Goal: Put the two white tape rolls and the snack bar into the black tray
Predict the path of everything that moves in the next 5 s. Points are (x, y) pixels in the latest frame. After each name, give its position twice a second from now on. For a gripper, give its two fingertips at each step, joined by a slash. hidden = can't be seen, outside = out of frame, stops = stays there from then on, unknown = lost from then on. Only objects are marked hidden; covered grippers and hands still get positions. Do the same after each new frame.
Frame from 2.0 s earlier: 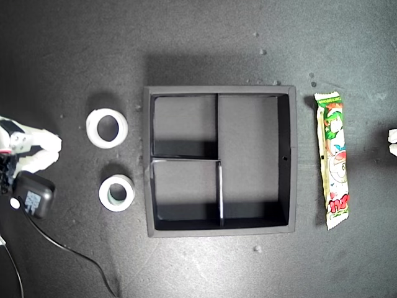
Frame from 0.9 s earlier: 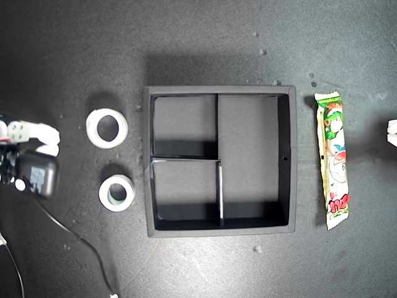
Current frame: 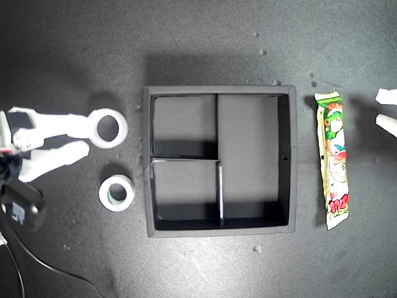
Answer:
thin white tape roll: (107, 129) (107, 129) (107, 129) (107, 129) (107, 126) (104, 122) (99, 119) (112, 121) (159, 121) (180, 121) (183, 121)
green wrapped snack bar: (333, 160) (333, 160) (333, 160) (333, 160) (333, 160) (333, 160) (333, 160) (333, 168) (334, 188) (301, 189) (254, 179)
left gripper: (93, 127)/(87, 147) (86, 115)/(78, 140) (108, 122)/(86, 150) (111, 128)/(85, 148) (112, 124)/(86, 140) (104, 123)/(88, 132) (97, 123)/(84, 131) (111, 123)/(96, 133) (157, 124)/(142, 134) (179, 124)/(163, 134) (181, 125)/(162, 136)
right gripper: (377, 97)/(377, 119) (380, 91)/(382, 124) (343, 115)/(367, 147) (344, 120)/(370, 148) (329, 137)/(359, 157) (317, 145)/(350, 162) (312, 149)/(342, 163) (314, 159)/(338, 170) (313, 179)/(340, 190) (277, 182)/(306, 192) (235, 173)/(267, 183)

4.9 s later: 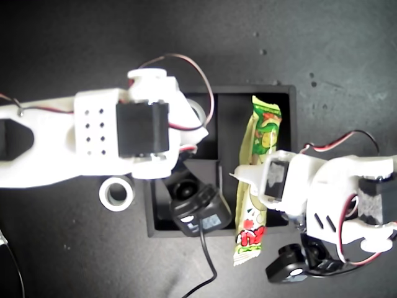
thin white tape roll: (184, 120) (180, 125) (177, 129) (175, 132) stops
thick white tape roll: (117, 193) (117, 193) (117, 193) (117, 193) (117, 193) (117, 193) (117, 191) (117, 188) (109, 190) (104, 193) (122, 202)
green wrapped snack bar: (256, 180) (248, 175) (241, 170) (237, 168) stops
left gripper: (184, 124)/(166, 133) (167, 132)/(145, 147) (149, 141)/(125, 162) (124, 174)/(99, 198) (108, 206)/(83, 228) (116, 201)/(90, 222) (121, 192)/(96, 213) (121, 186)/(99, 206) (109, 191)/(94, 204) (101, 196)/(91, 206) (119, 205)/(108, 215)
right gripper: (230, 174)/(262, 184) (254, 169)/(285, 182) (277, 163)/(309, 181) (334, 153)/(354, 171) (376, 151)/(381, 163) (368, 153)/(370, 164) (362, 153)/(364, 164) (362, 153)/(363, 164) (371, 152)/(372, 163) (379, 150)/(378, 162) (381, 150)/(380, 161)

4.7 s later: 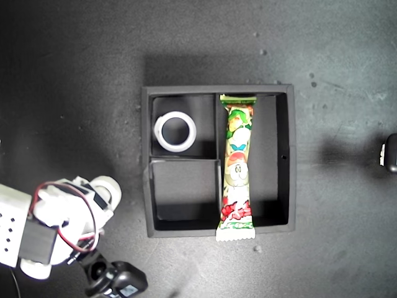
thick white tape roll: (102, 194) (135, 207) (162, 212) (182, 205) (185, 201) (172, 202) stops
left gripper: (100, 198)/(89, 207) (132, 210)/(120, 220) (159, 215)/(147, 224) (179, 208)/(167, 217) (190, 197)/(170, 214) (190, 199)/(166, 217) (91, 163)/(76, 182) (53, 145)/(50, 156) (56, 141)/(53, 152) (58, 137)/(56, 148) (60, 133)/(58, 145)
right gripper: (381, 150)/(380, 161) (381, 150)/(381, 161) (384, 145)/(383, 156) (390, 132)/(390, 143) stops

